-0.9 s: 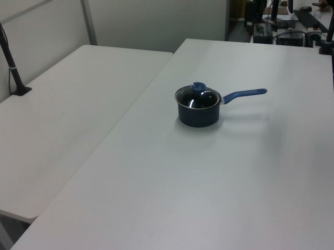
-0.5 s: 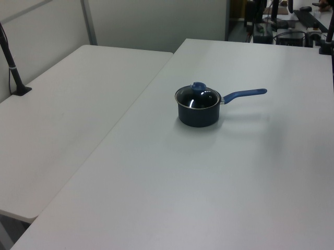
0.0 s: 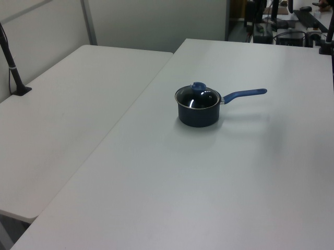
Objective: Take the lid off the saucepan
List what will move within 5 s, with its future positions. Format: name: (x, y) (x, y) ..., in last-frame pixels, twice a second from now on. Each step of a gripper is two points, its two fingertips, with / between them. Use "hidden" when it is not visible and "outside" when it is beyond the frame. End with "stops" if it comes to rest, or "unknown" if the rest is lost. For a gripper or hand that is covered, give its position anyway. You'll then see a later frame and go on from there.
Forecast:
glass lid with blue knob: (198, 96) (198, 96) (198, 96) (198, 96) (198, 96) (194, 97) (192, 92) (213, 75) (250, 79) (253, 110) (247, 129)
gripper: (258, 23)/(250, 32) (252, 32)/(244, 42) (226, 58)/(211, 65) (212, 80)/(195, 87) (208, 84)/(189, 90) (203, 90)/(189, 95) (201, 86)/(189, 90) (220, 66)/(210, 72) (255, 62)/(251, 71) (260, 102)/(258, 112) (248, 119)/(247, 129)

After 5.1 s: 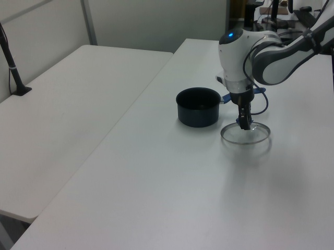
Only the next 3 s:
gripper: (248, 120)/(248, 131) (244, 110)/(240, 126) (245, 78)/(238, 94) (251, 41)/(238, 50) (256, 21)/(247, 30) (257, 21)/(249, 30) (255, 25)/(246, 34)

